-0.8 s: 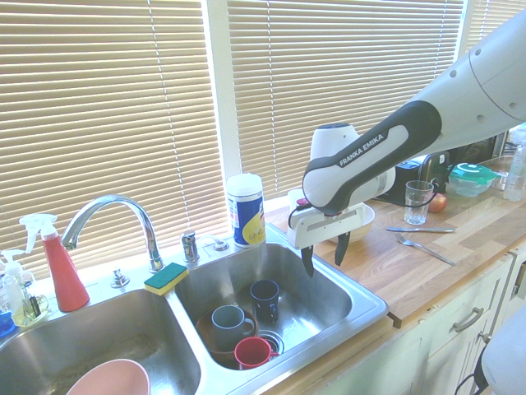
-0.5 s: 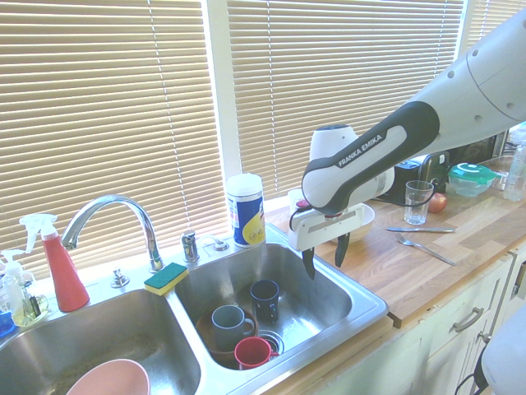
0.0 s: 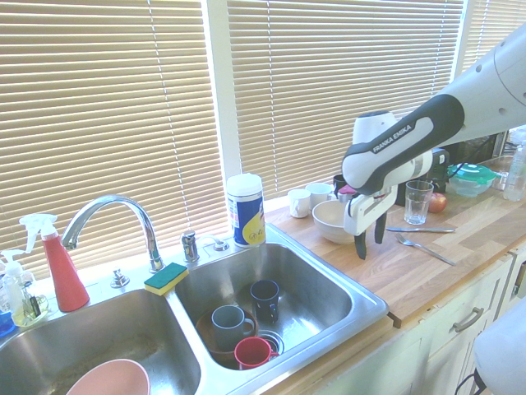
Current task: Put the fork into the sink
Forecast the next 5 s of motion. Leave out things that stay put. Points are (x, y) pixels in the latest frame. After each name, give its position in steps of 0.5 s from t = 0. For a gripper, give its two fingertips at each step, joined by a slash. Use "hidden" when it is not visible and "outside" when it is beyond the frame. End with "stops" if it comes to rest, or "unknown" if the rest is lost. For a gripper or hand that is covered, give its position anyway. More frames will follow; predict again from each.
silver fork: (423, 249) (423, 249) (423, 250) (423, 250) (423, 250) (423, 250) (423, 249) (390, 231) (316, 237) (266, 270) (256, 299)
robot gripper: (363, 259)/(379, 244) (391, 256)/(411, 245) (400, 254)/(420, 244) (408, 251)/(428, 242) (412, 250)/(427, 243) (415, 249)/(424, 245) (418, 249)/(422, 247) (384, 229)/(388, 227) (312, 235)/(315, 233) (261, 266)/(265, 264) (251, 295)/(254, 293)

